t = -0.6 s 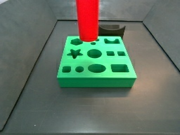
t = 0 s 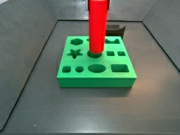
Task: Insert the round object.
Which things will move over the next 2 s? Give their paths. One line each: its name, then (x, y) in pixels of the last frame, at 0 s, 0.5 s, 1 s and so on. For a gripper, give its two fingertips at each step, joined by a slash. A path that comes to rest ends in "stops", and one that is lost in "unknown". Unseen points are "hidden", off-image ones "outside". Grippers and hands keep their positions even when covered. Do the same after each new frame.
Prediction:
red cylinder: (97, 26) (96, 30) (96, 31) (95, 34) (95, 42)
robot gripper: (87, 10)/(109, 10) (86, 17)/(106, 17) (86, 18)/(106, 18) (86, 22)/(106, 22) (86, 30)/(105, 31)

